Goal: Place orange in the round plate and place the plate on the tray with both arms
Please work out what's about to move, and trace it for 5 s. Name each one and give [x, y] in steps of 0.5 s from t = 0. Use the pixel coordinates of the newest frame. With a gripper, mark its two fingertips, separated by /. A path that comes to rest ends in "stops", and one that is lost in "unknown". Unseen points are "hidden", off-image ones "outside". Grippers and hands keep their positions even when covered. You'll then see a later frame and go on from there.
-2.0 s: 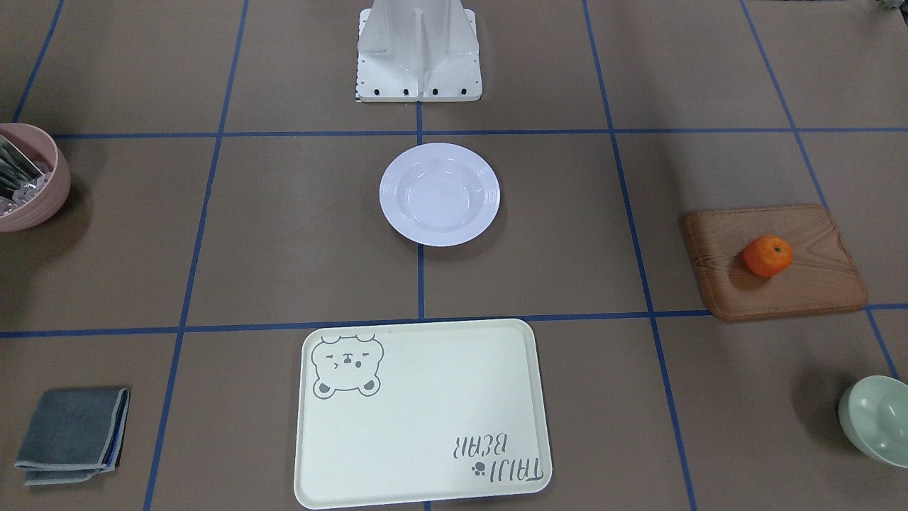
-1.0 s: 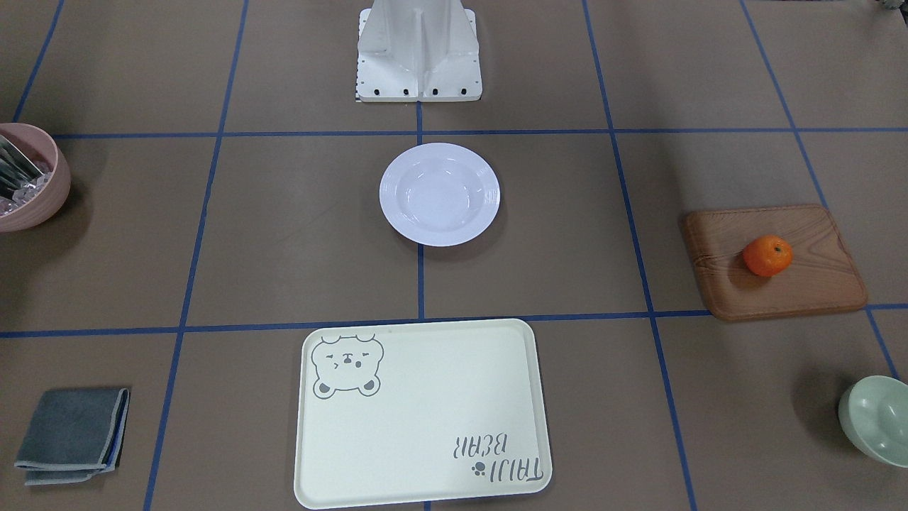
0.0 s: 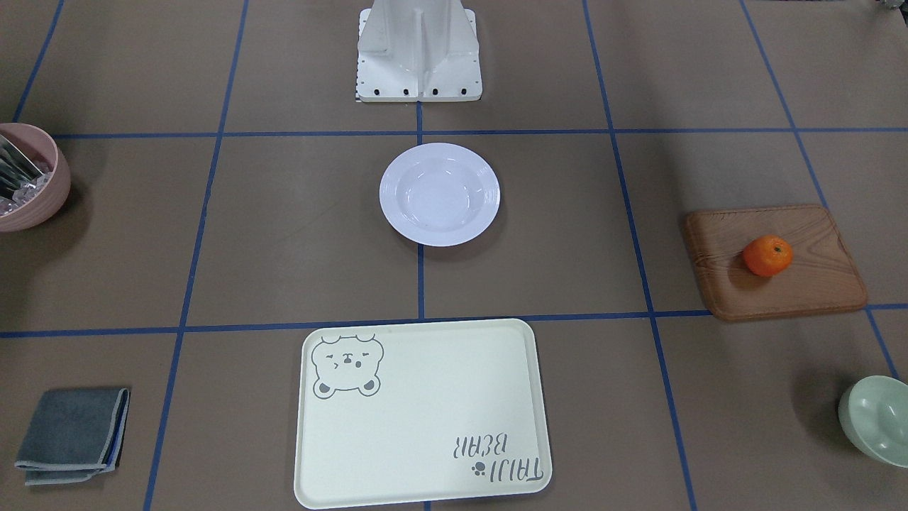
orange: [768, 255] [768, 255] [768, 255] [768, 255] [768, 255] [768, 255] [768, 255] [768, 255] [767, 255] [766, 253] [688, 239]
robot's left gripper: outside outside [905, 248]/[854, 251] [813, 252]/[767, 259] [796, 248]/[751, 255] [803, 241]/[758, 250] [801, 247]/[756, 255] [795, 251]/[751, 259] [789, 252]/[745, 259] [778, 250]/[744, 254] [764, 254]/[726, 261]

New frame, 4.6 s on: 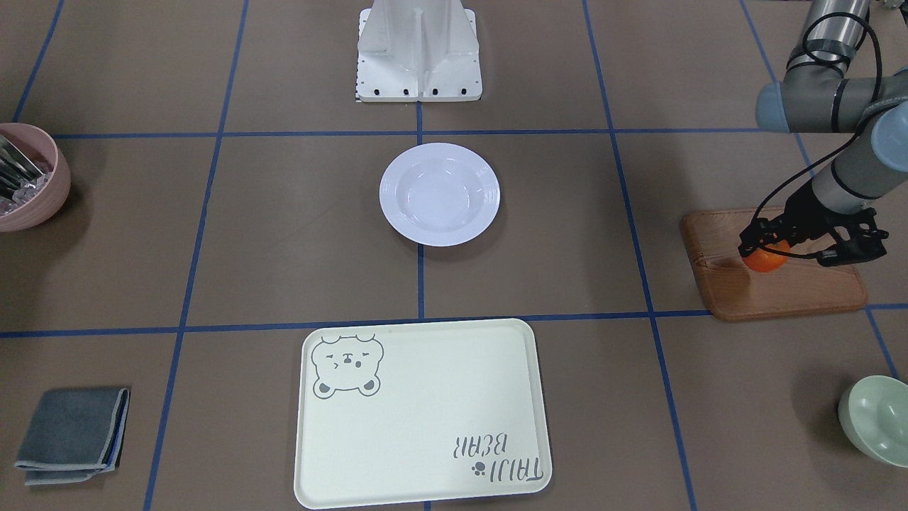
orange: [766, 253] [659, 233] [552, 214] [472, 200] [464, 198] [456, 197] stops
robot's left gripper: [778, 249]/[743, 253] [741, 257]/[702, 265] [568, 222]/[531, 237] [480, 189]/[446, 203] [466, 189]/[434, 201] [468, 187]/[433, 201] [492, 170]/[448, 182] [578, 199]/[527, 209] [677, 228]/[621, 235] [693, 232]/[636, 239] [696, 233]/[638, 240]
robot's right gripper: outside outside outside outside outside outside outside [157, 242]/[101, 253] [287, 225]/[247, 234] [362, 193]/[334, 206] [377, 187]/[353, 201]

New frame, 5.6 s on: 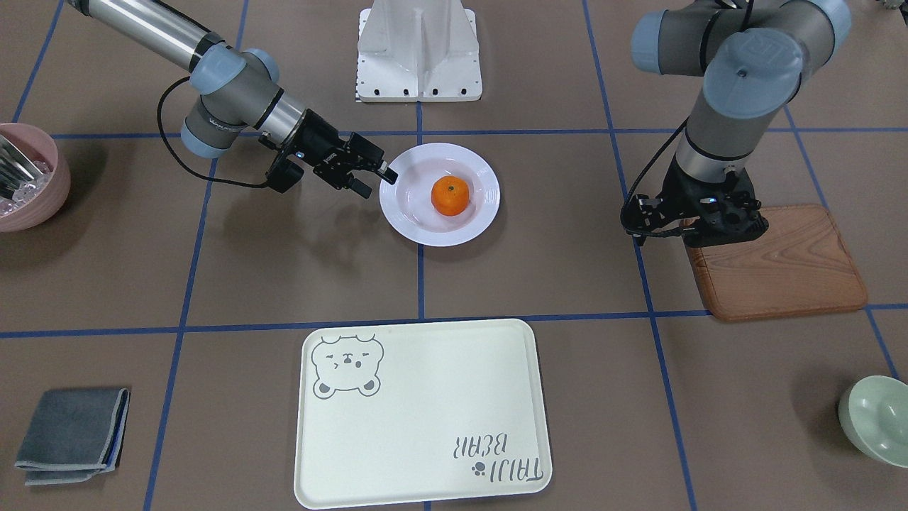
orange: [450, 196] [450, 196] [450, 196] [454, 196] [464, 198] [478, 209] [476, 286] [475, 363] [473, 415] [470, 421] [461, 419]
white round plate: [440, 194] [440, 194] [440, 194] [444, 194] [452, 194] [462, 199] [460, 274] [458, 349] [457, 400] [456, 406] [447, 406]
robot's left gripper: [698, 233]/[640, 240] [698, 233]/[641, 240] [700, 233]/[642, 241] [700, 233]/[643, 241] [700, 233]/[643, 241] [712, 233]/[655, 242] [745, 237]/[686, 244] [765, 240]/[704, 247] stops
robot's right gripper: [395, 178]/[371, 192] [399, 182]/[374, 195] [414, 184]/[389, 197] [422, 181]/[397, 194] [425, 183]/[412, 189] [427, 180]/[424, 182] [429, 206]/[427, 207] [420, 316]/[417, 315] [429, 361]/[426, 359] [427, 365]/[424, 363] [414, 368]/[410, 365]

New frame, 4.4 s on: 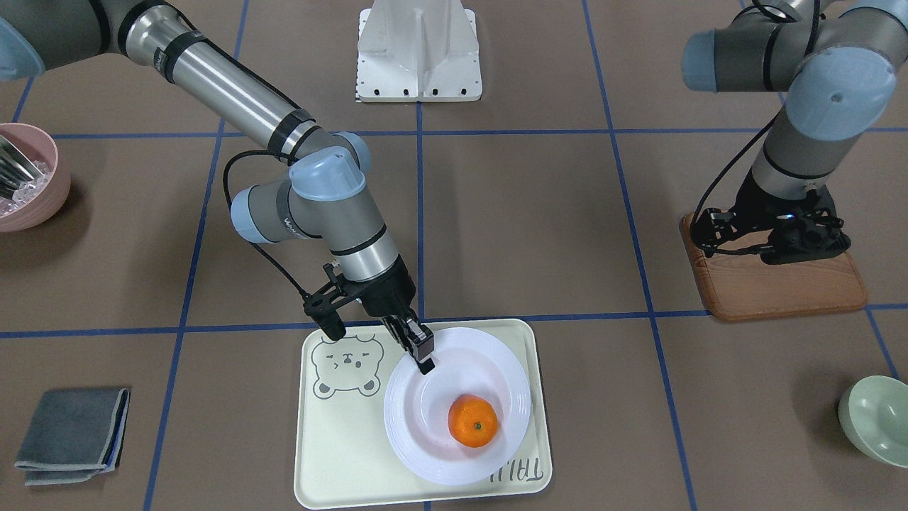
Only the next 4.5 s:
robot's left gripper: [770, 244]/[709, 251] [769, 244]/[709, 251] [770, 244]/[710, 251] [815, 244]/[751, 252] outside/[871, 220] outside outside outside outside outside
robot's right gripper: [428, 365]/[425, 362] [420, 368]/[417, 366] [359, 344]/[331, 333] [235, 288]/[182, 276] [43, 254]/outside outside outside outside outside outside

